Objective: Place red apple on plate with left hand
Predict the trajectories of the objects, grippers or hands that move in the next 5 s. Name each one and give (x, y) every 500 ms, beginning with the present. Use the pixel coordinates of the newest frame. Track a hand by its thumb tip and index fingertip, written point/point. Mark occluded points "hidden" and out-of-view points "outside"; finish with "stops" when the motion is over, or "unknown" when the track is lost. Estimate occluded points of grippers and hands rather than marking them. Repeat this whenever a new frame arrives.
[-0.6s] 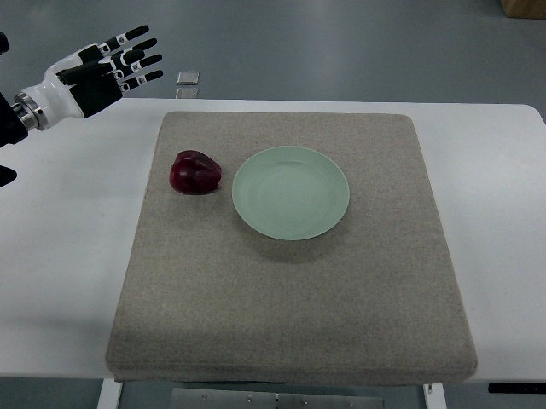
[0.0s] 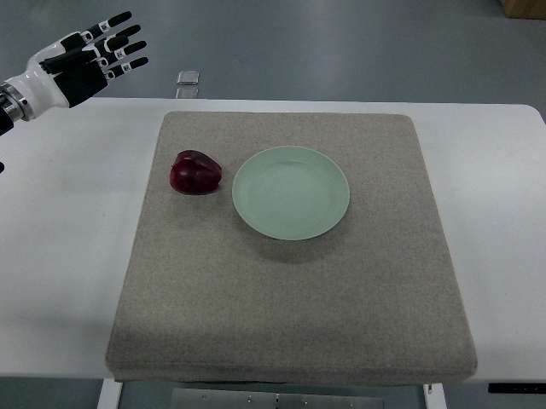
dark red apple: (195, 173) (195, 173) (195, 173) (195, 173) (195, 173) (192, 175) (189, 178) (240, 158) (276, 179) (271, 185) (271, 187)
black and white robot hand: (127, 40)/(130, 14) (137, 83)/(145, 40) (147, 127)/(159, 65) (159, 172)/(191, 111) (175, 190)/(210, 131) (180, 197)/(212, 149) (183, 203)/(211, 167) (233, 185)/(265, 148) (267, 200)/(304, 153) (267, 146)/(290, 74) (192, 60)/(189, 10)

